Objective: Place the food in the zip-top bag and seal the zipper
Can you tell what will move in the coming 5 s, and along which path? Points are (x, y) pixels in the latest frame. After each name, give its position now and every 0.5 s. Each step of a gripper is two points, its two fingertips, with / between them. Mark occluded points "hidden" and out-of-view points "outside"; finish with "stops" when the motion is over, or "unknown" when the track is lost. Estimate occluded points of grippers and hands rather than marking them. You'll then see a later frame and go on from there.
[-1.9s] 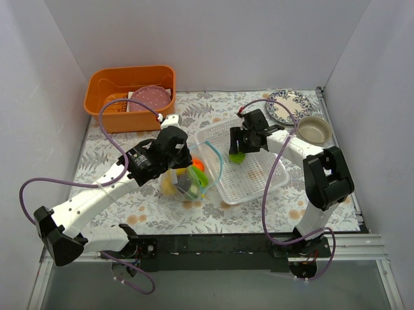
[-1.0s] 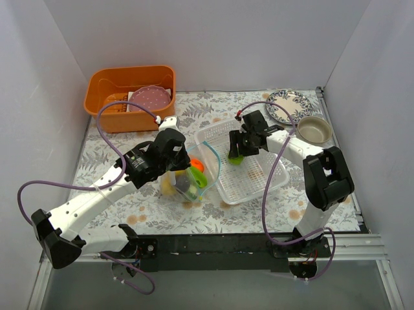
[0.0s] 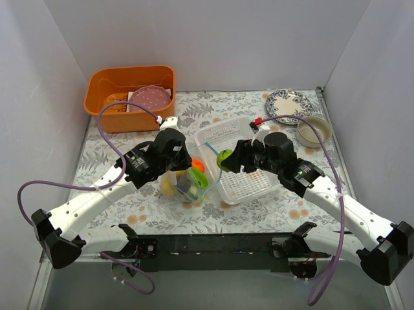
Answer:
round green fruit: (226, 160) (216, 167) (209, 174) (200, 186) (199, 190) (210, 191) stops
clear zip-top bag with blue zipper: (191, 173) (191, 173) (191, 174) (191, 174) (191, 174) (198, 179) stops
robot's left gripper: (190, 159)/(191, 159) (190, 160)/(192, 160) (190, 160)/(192, 160) (190, 160)/(192, 160) (191, 161)/(192, 161) (210, 175)/(211, 175) (197, 164)/(215, 165) (189, 145)/(210, 144) (194, 137)/(214, 137) (198, 145)/(214, 146) (203, 141)/(211, 142)
robot's right gripper: (222, 162)/(233, 160) (207, 169)/(217, 166) (197, 164)/(212, 158) (214, 158)/(232, 154) (221, 176)/(222, 176) (218, 168)/(218, 168) (220, 163)/(223, 163) (221, 160)/(231, 159) (214, 176)/(222, 173) (211, 185)/(218, 181) (211, 190)/(219, 185)

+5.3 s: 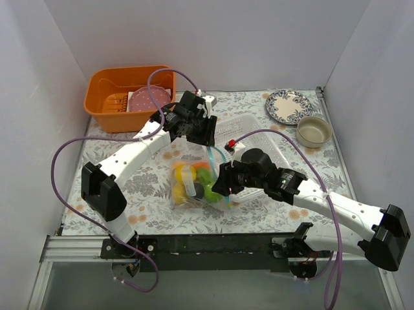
round green fruit: (213, 192) (213, 192) (213, 192) (211, 186) (210, 183) stops
clear zip-top bag with blue zipper: (201, 180) (201, 180) (201, 180) (197, 172) (197, 168) (197, 168) stops
robot's left gripper: (205, 142)/(213, 144) (205, 143)/(212, 145) (208, 143)/(210, 144) (209, 129)/(210, 129) (209, 127)/(210, 127) (209, 127)/(211, 127) (210, 127)/(211, 127) (211, 127)/(212, 127) (213, 127)/(214, 127) (212, 121)/(218, 122) (190, 118)/(205, 119)
robot's right gripper: (212, 189)/(219, 184) (213, 189)/(220, 185) (214, 189)/(218, 187) (215, 195)/(216, 195) (214, 187)/(227, 180) (209, 169)/(229, 161) (214, 158)/(233, 152) (208, 162)/(225, 156) (204, 161)/(220, 154) (208, 156)/(212, 155) (207, 156)/(218, 152)

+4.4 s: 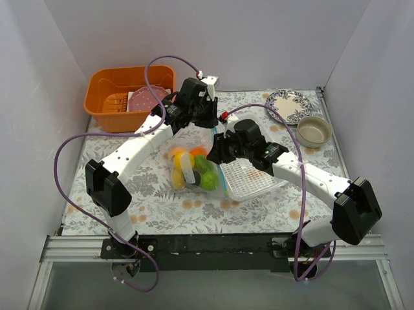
round green fruit: (210, 181) (210, 180) (210, 180) (209, 180) (207, 180) (192, 170) (181, 165) (192, 171) (195, 173) stops
clear zip-top bag with blue zipper: (197, 165) (197, 165) (198, 164) (198, 164) (197, 164) (192, 153) (176, 145) (188, 155) (192, 157) stops
robot's left gripper: (214, 122)/(218, 123) (197, 119)/(210, 121) (180, 125)/(195, 125) (179, 149)/(191, 148) (178, 169)/(188, 167) (160, 160)/(173, 155) (157, 157)/(171, 150) (179, 179)/(190, 171) (195, 191)/(203, 182) (194, 190)/(202, 181) (197, 187)/(203, 180)
robot's right gripper: (207, 157)/(213, 154) (206, 158)/(217, 154) (211, 154)/(222, 151) (211, 157)/(215, 156) (212, 157)/(212, 157) (189, 140)/(189, 140) (187, 141)/(187, 141) (203, 150)/(203, 150) stops

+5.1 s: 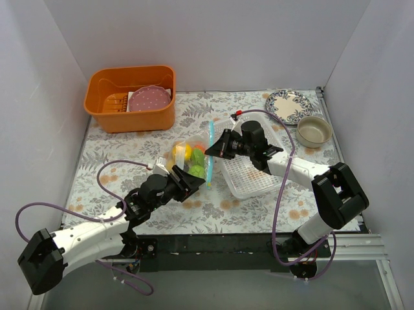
robot's right gripper: (206, 152)/(206, 152) (206, 152)/(206, 152) (206, 154)/(206, 154) (214, 154)/(224, 154) (208, 182)/(216, 182) (206, 185)/(211, 185) (206, 185)/(207, 185) stops

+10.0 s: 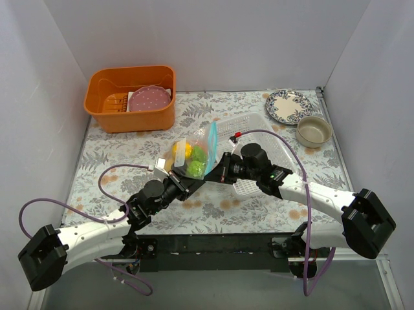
round green fruit: (195, 169) (195, 169) (195, 171) (195, 172) (196, 174) (199, 176) (202, 176) (205, 175) stops
clear zip-top bag with blue zipper: (192, 154) (192, 155) (193, 156) (193, 157) (194, 158) (196, 160) (197, 160) (199, 161) stops
robot's left gripper: (203, 180)/(203, 180) (202, 181)/(202, 180) (200, 182)/(200, 181) (199, 184)/(199, 183) (200, 187)/(201, 187) (204, 191)/(205, 191) (208, 198)/(209, 198) (201, 196)/(211, 188) (207, 189)/(213, 186) (211, 190)/(214, 188) (212, 188)/(213, 188)
robot's right gripper: (205, 177)/(205, 177) (205, 176)/(205, 176) (206, 174)/(206, 174) (207, 173)/(207, 173) (209, 172)/(209, 172) (213, 172)/(213, 172) (219, 162)/(219, 162) (218, 169)/(218, 169) (217, 176)/(217, 176) stops

